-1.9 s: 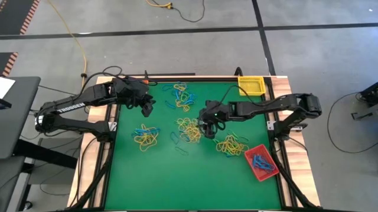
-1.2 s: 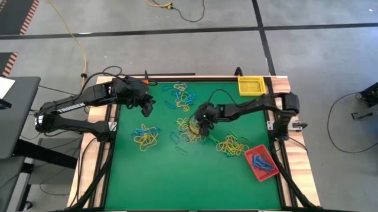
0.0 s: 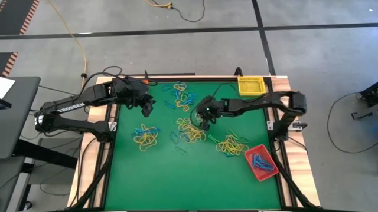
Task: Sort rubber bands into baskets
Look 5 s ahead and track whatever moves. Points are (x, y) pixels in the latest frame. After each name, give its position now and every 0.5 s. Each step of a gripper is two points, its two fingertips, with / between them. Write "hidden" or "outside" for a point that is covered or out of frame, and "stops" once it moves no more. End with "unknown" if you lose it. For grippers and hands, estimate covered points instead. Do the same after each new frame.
yellow rubber band: (199, 120) (221, 107) (229, 99) (237, 92) (243, 88) (245, 88) (247, 88) stops
robot's right gripper: (197, 115)/(197, 115) (220, 96)/(221, 95) (245, 84)/(245, 84) (252, 83)/(252, 83) (249, 85)/(250, 85) (246, 86)/(250, 84) (229, 96)/(233, 93) (205, 124)/(206, 119) (196, 135)/(196, 130) (194, 131)/(195, 126) (194, 132)/(194, 127)

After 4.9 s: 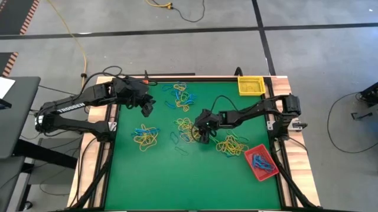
yellow rubber band: (197, 135) (197, 135) (197, 135) (197, 135) (197, 135) (197, 135) (195, 135) (192, 134) (190, 134) (197, 124) hidden
yellow rubber band: (191, 131) (191, 131) (191, 131) (191, 131) (191, 131) (191, 131) (191, 131) (190, 131) (189, 131) (196, 120) (211, 110)
yellow rubber band: (193, 134) (193, 134) (193, 134) (193, 134) (193, 134) (193, 134) (192, 134) (191, 134) (190, 134) (194, 126) hidden
robot's right gripper: (195, 132)/(195, 127) (194, 131)/(194, 128) (195, 130)/(195, 129) (195, 131)/(195, 127) (194, 131)/(194, 128) (195, 129)/(195, 129) (192, 127)/(192, 126) (189, 122)/(189, 122) (191, 113)/(191, 113) (206, 97)/(206, 97) (208, 96)/(208, 96)

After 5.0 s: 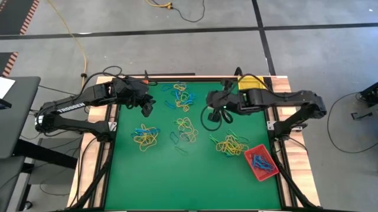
yellow rubber band: (211, 110) (205, 113) (199, 117) (193, 120) (191, 124) (192, 129) (195, 131) (196, 128) (195, 124) stops
yellow rubber band: hidden hidden hidden hidden (193, 128) (194, 131) (197, 132) (201, 131) (205, 129) stops
robot's right gripper: (208, 96)/(208, 96) (201, 108)/(201, 107) (189, 120)/(189, 119) (188, 110)/(188, 109) (190, 118)/(190, 117) (195, 123)/(195, 122) (203, 125)/(203, 125) (206, 129)/(206, 127) (207, 137)/(206, 131) (193, 122)/(193, 115) (194, 120)/(195, 114)

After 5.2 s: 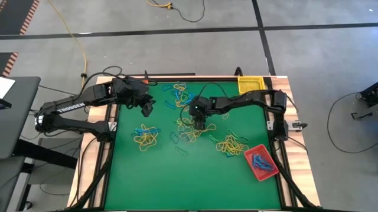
yellow rubber band: (194, 124) (194, 122) (194, 119) (198, 112) (202, 106) (217, 104) (228, 94) (239, 84) (244, 81) (244, 83) (244, 85)
yellow rubber band: (207, 128) (207, 127) (207, 126) (201, 121) stops
robot's right gripper: (193, 119)/(194, 114) (195, 122)/(195, 120) (195, 116)/(195, 116) (197, 104)/(197, 104) (204, 97)/(204, 97) (219, 88)/(219, 88) (237, 76)/(237, 76) (255, 69)/(255, 69) (254, 73)/(254, 73) (252, 77)/(252, 77) (251, 79)/(251, 78)

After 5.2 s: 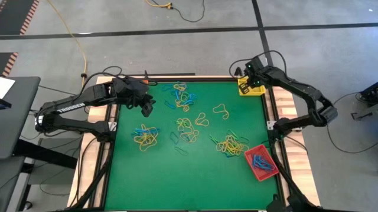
robot's left gripper: (153, 98)/(155, 101) (153, 98)/(155, 101) (153, 98)/(155, 101) (153, 98)/(155, 101) (152, 94)/(154, 98) (152, 93)/(153, 98) (153, 92)/(155, 96) (159, 98)/(161, 103) (173, 135)/(172, 140) (181, 148)/(179, 153) (181, 147)/(180, 151)
robot's right gripper: (250, 82)/(250, 81) (248, 81)/(250, 80) (246, 81)/(251, 78) (234, 90)/(238, 86) (221, 114)/(223, 109) (213, 134)/(214, 129) (210, 143)/(210, 137) (211, 151)/(210, 145) (210, 153)/(209, 146) stops

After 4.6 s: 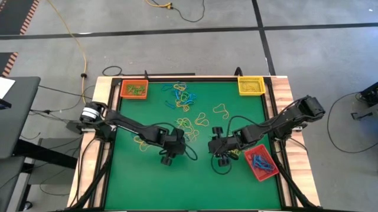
robot's left gripper: (181, 148)/(179, 153) (181, 148)/(181, 150) (179, 137)/(179, 137) (164, 95)/(164, 95) (140, 78)/(140, 78) (137, 88)/(137, 88) (133, 86)/(136, 88) (137, 82)/(141, 85) (149, 91)/(152, 95) (165, 111)/(167, 116) (173, 128)/(174, 134)
robot's right gripper: (209, 153)/(208, 147) (209, 153)/(208, 147) (209, 153)/(208, 147) (209, 153)/(208, 147) (209, 153)/(208, 147) (209, 153)/(208, 147) (209, 155)/(208, 148) (207, 154)/(206, 147) (200, 143)/(200, 136) (193, 131)/(194, 125) (187, 123)/(189, 118)

